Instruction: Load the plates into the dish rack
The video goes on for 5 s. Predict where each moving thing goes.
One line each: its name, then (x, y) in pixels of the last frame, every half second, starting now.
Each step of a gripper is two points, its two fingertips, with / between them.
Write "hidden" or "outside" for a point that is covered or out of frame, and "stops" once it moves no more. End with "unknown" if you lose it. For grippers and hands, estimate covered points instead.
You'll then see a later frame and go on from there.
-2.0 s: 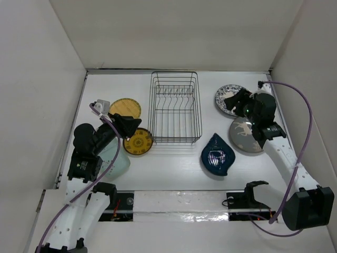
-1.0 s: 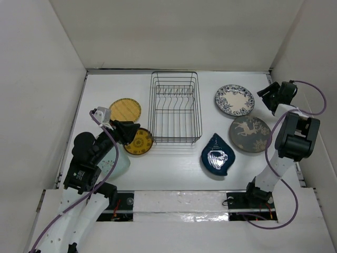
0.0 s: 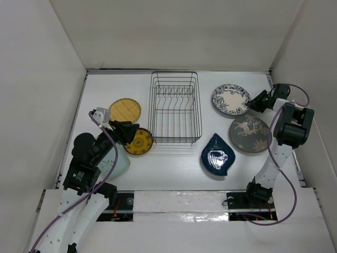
blue and white floral plate: (232, 100) (234, 93) (223, 63) (209, 61) (201, 78) (195, 86) (187, 90) stops
robot's right gripper: (246, 104)/(247, 105) (246, 101)/(246, 101) (245, 60)/(245, 60) (224, 57)/(224, 57) (216, 71)/(216, 71) (205, 77)/(205, 77) (193, 84)/(193, 84) (194, 80)/(196, 80) (210, 80)/(212, 80) (267, 130)/(273, 141) (259, 139)/(262, 151)

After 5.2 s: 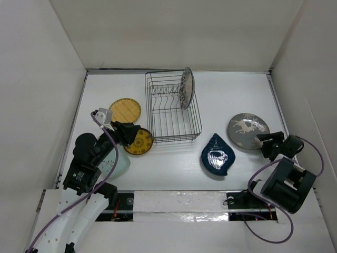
grey reindeer plate: (249, 131) (249, 123) (244, 88) (224, 60) (203, 71) (185, 80) (182, 86) (182, 89) (184, 89) stops
robot's right gripper: (257, 135)/(259, 145) (256, 138)/(256, 138) (269, 105)/(269, 105) (221, 46)/(221, 46) (197, 61)/(197, 61) (193, 69)/(193, 69) (188, 80)/(188, 80) (186, 84)/(186, 84) (184, 86)/(196, 85) (218, 95)/(218, 95) (226, 141)/(236, 148)

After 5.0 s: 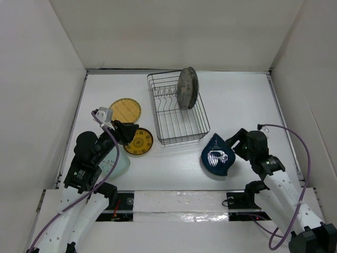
dark blue leaf-shaped plate: (218, 155) (220, 156) (221, 156) (221, 151) (223, 143) (224, 134) (226, 133) (224, 106) (205, 61) hidden hidden
robot's right gripper: (226, 141)/(236, 148) (227, 146)/(237, 156) (225, 152)/(225, 152) (223, 139)/(223, 139) (223, 112)/(224, 113) (241, 129)/(250, 139) (234, 135)/(234, 135) (254, 120)/(254, 120) (202, 47)/(202, 47) (189, 65)/(189, 65) (186, 74)/(186, 74)

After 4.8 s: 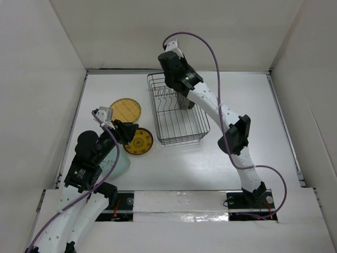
pale green rectangular plate: (112, 160) (112, 160) (112, 160) (112, 160) (112, 160) (112, 160) (112, 160) (112, 160) (112, 160) (112, 161) (118, 141)
robot's left gripper: (133, 123)/(137, 124) (133, 123)/(138, 124) (133, 122)/(138, 124) (133, 122)/(138, 123) (132, 122)/(137, 123) (119, 118)/(121, 118) (110, 118)/(113, 117) (114, 118)/(117, 117) (114, 118)/(118, 118) (113, 118)/(116, 118) (107, 118)/(111, 117)
robot's right gripper: (190, 67)/(190, 67) (185, 76)/(185, 76) (180, 80)/(180, 80) (177, 88)/(179, 88) (170, 89)/(180, 86) (133, 123)/(133, 123) (128, 161)/(134, 159) (125, 161)/(131, 159) (118, 158)/(122, 157) (122, 159)/(122, 159) (128, 140)/(128, 140)

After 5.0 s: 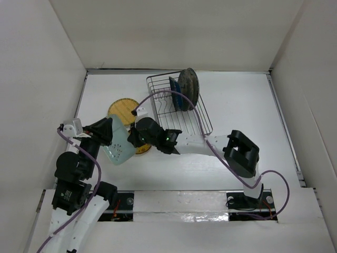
pale green rectangular plate: (118, 140) (154, 90) (168, 73) (168, 80) (168, 87) (169, 83) (166, 88) (166, 94) stops
robot's left gripper: (106, 117)/(110, 117) (107, 119)/(112, 119) (108, 119)/(113, 119) (108, 119)/(113, 119) (108, 119)/(114, 119) (108, 119)/(114, 119) (108, 119)/(114, 119) (108, 119)/(114, 119) (109, 118)/(115, 119) (113, 117)/(116, 117) (130, 118)/(132, 117)
robot's right gripper: (129, 137)/(129, 137) (173, 84)/(173, 84) (179, 74)/(179, 74) (175, 85)/(175, 85) (177, 89)/(177, 89) (177, 84)/(177, 84) (168, 89)/(168, 89) (168, 94)/(168, 94) (163, 97)/(173, 94) (158, 104)/(158, 104) (168, 127)/(168, 127)

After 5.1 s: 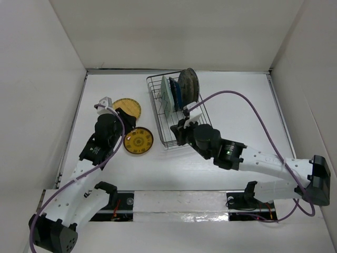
round woven bamboo plate: (125, 112) (125, 112) (125, 112) (125, 112) (122, 108) (115, 88) (142, 107) (148, 111) (155, 106) (162, 84) hidden
robot's left gripper: (129, 119)/(134, 117) (112, 123)/(116, 116) (112, 132)/(115, 123) (116, 123)/(117, 118) (116, 120)/(116, 119) (105, 102)/(106, 101) (126, 116)/(127, 115) (132, 117)/(133, 116) (122, 108)/(132, 108) (122, 111)/(123, 111) (121, 113)/(123, 113)
robot's right gripper: (171, 126)/(171, 126) (176, 134)/(176, 134) (174, 135)/(176, 134) (177, 132)/(179, 131) (177, 133)/(180, 131) (158, 135)/(172, 125) (155, 109)/(170, 103) (160, 102)/(160, 102) (165, 98)/(165, 98) (171, 69)/(171, 69) (166, 80)/(166, 80)

